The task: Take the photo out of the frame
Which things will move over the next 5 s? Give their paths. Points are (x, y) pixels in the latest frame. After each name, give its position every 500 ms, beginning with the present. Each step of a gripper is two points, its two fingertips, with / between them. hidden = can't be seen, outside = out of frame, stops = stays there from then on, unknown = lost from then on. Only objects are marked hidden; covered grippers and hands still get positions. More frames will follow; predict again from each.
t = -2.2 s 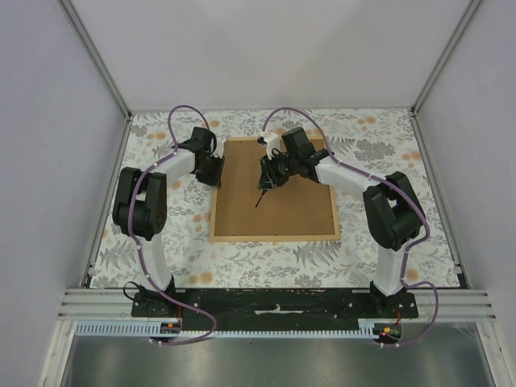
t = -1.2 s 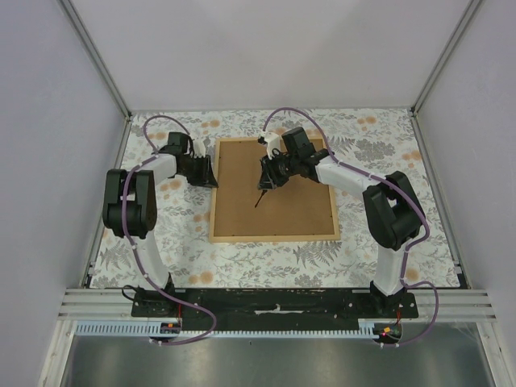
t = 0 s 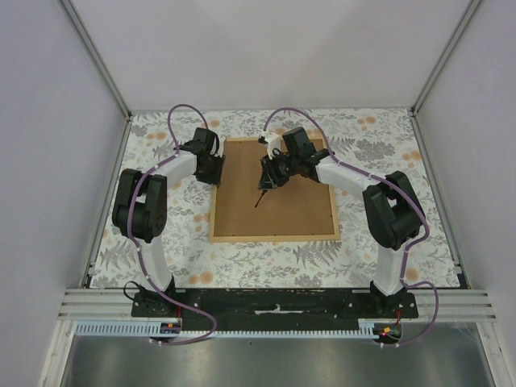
wooden picture frame: (273, 189) (273, 189) (273, 189) (273, 189) (273, 189) (273, 189) (281, 192) (292, 198) (296, 202) stops
black screwdriver: (264, 191) (264, 191) (264, 191) (264, 191) (264, 191) (264, 191) (270, 179) (272, 163) (267, 155) (263, 148) (262, 152)
robot's left gripper: (212, 183)/(220, 184) (213, 184)/(220, 185) (215, 184)/(218, 185) (214, 184)/(216, 184) (213, 184)/(215, 184) (210, 180)/(217, 180) (215, 174)/(221, 173) (233, 180)/(237, 180) (237, 183)/(240, 183) stops
robot's right gripper: (260, 187)/(263, 184) (260, 187)/(263, 184) (260, 187)/(263, 184) (260, 187)/(263, 184) (260, 187)/(263, 184) (260, 187)/(264, 184) (270, 173)/(274, 171) (269, 156)/(272, 156) (266, 147)/(269, 148) (260, 143)/(263, 143) (261, 150)/(264, 150)

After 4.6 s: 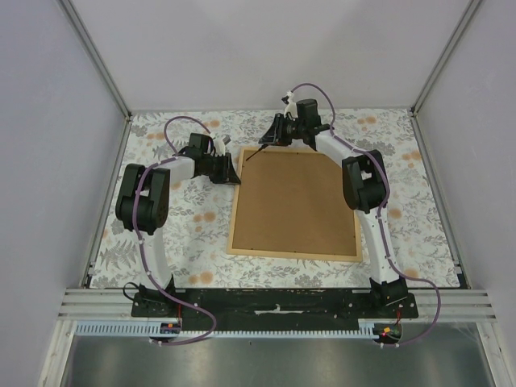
wooden picture frame: (296, 202) (296, 202) (296, 202) (296, 202) (296, 202) (296, 202) (296, 202) (296, 202) (296, 202) (294, 199) (291, 186)
black screwdriver: (263, 148) (262, 152) (263, 156) (267, 159) (267, 161) (264, 162) (263, 162) (264, 163) (264, 163) (259, 162) (252, 160)
robot's right gripper: (260, 143)/(263, 144) (261, 150)/(264, 151) (263, 158)/(266, 158) (267, 161)/(270, 162) (268, 163)/(271, 165) (265, 163)/(268, 165) (264, 163)/(267, 165) (267, 164)/(269, 166) (264, 164)/(267, 166) (260, 163)/(263, 165) (250, 162)/(253, 164)

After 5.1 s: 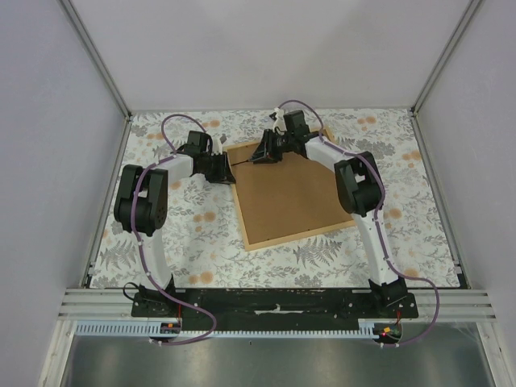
black screwdriver: (251, 160) (256, 158) (300, 148) (316, 160) (321, 165) (320, 164) (320, 164) (327, 163) (328, 163) (330, 161) (352, 142)
robot's left gripper: (232, 183)/(236, 183) (230, 182)/(234, 182) (221, 157)/(230, 156) (224, 170)/(236, 170) (222, 163)/(234, 163) (225, 165)/(232, 165) (226, 165)/(231, 165) (227, 167)/(231, 166) (232, 167)/(232, 167) (228, 161)/(238, 160) (224, 170)/(236, 170)
robot's right gripper: (249, 162)/(253, 163) (244, 166)/(249, 166) (304, 152)/(308, 153) (319, 168)/(322, 168) (320, 168)/(324, 169) (320, 167)/(323, 168) (320, 168)/(323, 169) (326, 166)/(329, 167) (328, 166)/(331, 167) (328, 166)/(331, 167) (346, 147)/(351, 148)

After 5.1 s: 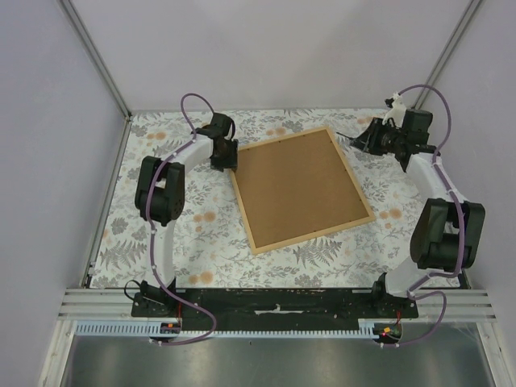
wooden picture frame: (295, 187) (295, 187) (294, 187) (285, 189) (281, 193) (281, 193) (281, 193) (281, 193) (281, 193) (279, 195) (283, 199)
black screwdriver: (354, 139) (375, 153) (366, 170) (360, 185) (355, 189) (352, 187) (352, 186) (352, 186) (348, 187) stops
robot's left gripper: (224, 170)/(235, 170) (228, 167)/(234, 167) (229, 165)/(233, 165) (226, 159)/(230, 159) (226, 157)/(231, 156) (225, 157)/(233, 157) (225, 156)/(230, 156) (225, 158)/(230, 158) (225, 158)/(229, 158) (223, 159)/(226, 158) (226, 168)/(227, 167)
robot's right gripper: (352, 144)/(356, 144) (373, 156)/(379, 156) (362, 175)/(367, 174) (357, 191)/(362, 189) (353, 194)/(357, 191) (349, 191)/(354, 188) (349, 191)/(354, 188) (349, 191)/(354, 188) (346, 191)/(351, 189) (344, 191)/(348, 189) (342, 192)/(347, 190)

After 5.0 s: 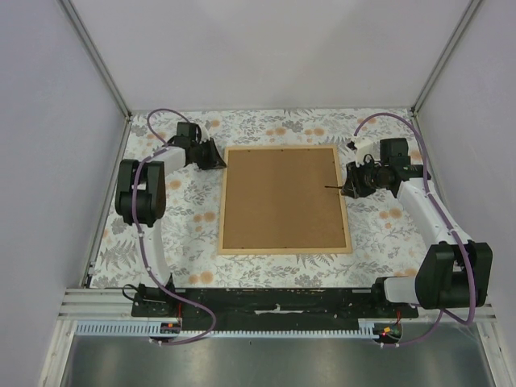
wooden picture frame: (283, 199) (289, 202) (289, 202) (289, 202) (289, 202) (287, 200) (284, 199) (289, 207) (292, 213) (294, 213) (296, 199)
black screwdriver: (343, 188) (346, 190) (345, 188) (345, 187) (344, 186) (344, 185) (343, 185) (342, 188) (338, 185) (324, 160) (312, 149)
robot's left gripper: (225, 166)/(226, 166) (220, 136)/(231, 135) (252, 141)/(263, 151) (252, 144)/(262, 157) (256, 143)/(263, 154) (257, 150)/(261, 154) (235, 149)/(238, 151) (220, 175)/(223, 175) (226, 197)/(226, 197) (229, 205)/(230, 205) (245, 213)/(245, 213)
robot's right gripper: (342, 192)/(347, 190) (344, 194)/(349, 192) (343, 195)/(348, 193) (343, 191)/(348, 189) (343, 191)/(348, 188) (343, 190)/(348, 187) (343, 190)/(348, 187) (343, 187)/(348, 185) (337, 188)/(342, 187) (323, 163)/(328, 162) (313, 146)/(318, 144)

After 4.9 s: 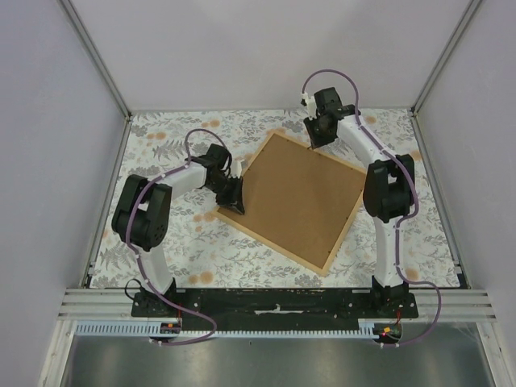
black screwdriver: (315, 145) (292, 168) (270, 187) (267, 191) (266, 197) (263, 201) (261, 200) (257, 197) (251, 195) (268, 198) (279, 200)
robot's left gripper: (242, 212)/(243, 212) (217, 179)/(218, 179) (216, 199)/(217, 199) (230, 211)/(230, 211) (232, 207)/(233, 207) (234, 205)/(235, 205) (237, 206)/(237, 206) (235, 206)/(236, 206) (234, 206)/(235, 206) (235, 190)/(242, 191) (237, 200)/(245, 202)
robot's right gripper: (315, 147)/(320, 145) (294, 166)/(298, 165) (271, 188)/(275, 189) (268, 192)/(272, 193) (268, 200)/(271, 200) (267, 202)/(270, 203) (266, 201)/(269, 202) (257, 198)/(261, 199) (246, 196)/(251, 195) (267, 184)/(270, 183) (281, 200)/(285, 199)

